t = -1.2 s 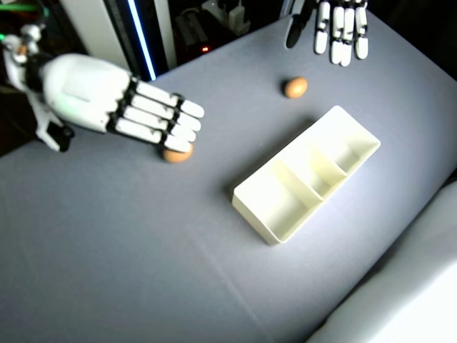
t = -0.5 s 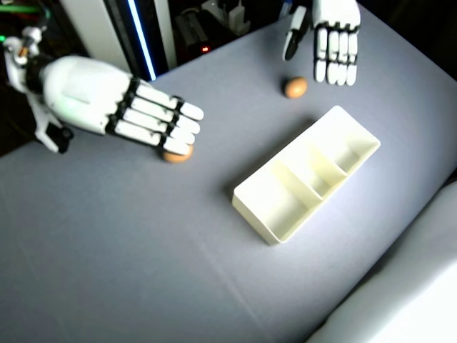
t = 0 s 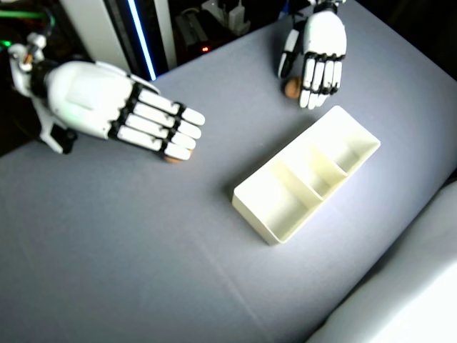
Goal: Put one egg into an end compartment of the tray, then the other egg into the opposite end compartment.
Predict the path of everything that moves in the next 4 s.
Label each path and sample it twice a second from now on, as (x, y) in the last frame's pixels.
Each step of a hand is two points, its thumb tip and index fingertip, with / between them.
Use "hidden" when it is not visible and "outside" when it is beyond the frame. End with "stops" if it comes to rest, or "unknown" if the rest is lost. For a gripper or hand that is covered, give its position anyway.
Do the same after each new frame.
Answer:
brown egg: (296, 87) (296, 84) (330, 91) (349, 126) (352, 149) (350, 148) stops
left robot hand: (159, 94)/(204, 121) (159, 94)/(204, 120) (161, 94)/(204, 121) (160, 94)/(204, 121) (161, 98)/(204, 123) (172, 116)/(207, 132) (182, 135)/(209, 141) (239, 152)/(265, 151) (282, 170)/(319, 181)
right robot hand: (282, 76)/(303, 106) (288, 83)/(292, 100) (320, 90)/(329, 111) (331, 116)/(353, 138) (317, 97)/(359, 126) (319, 78)/(353, 102) (322, 59)/(348, 78) (318, 54)/(342, 73) (313, 55)/(337, 75)

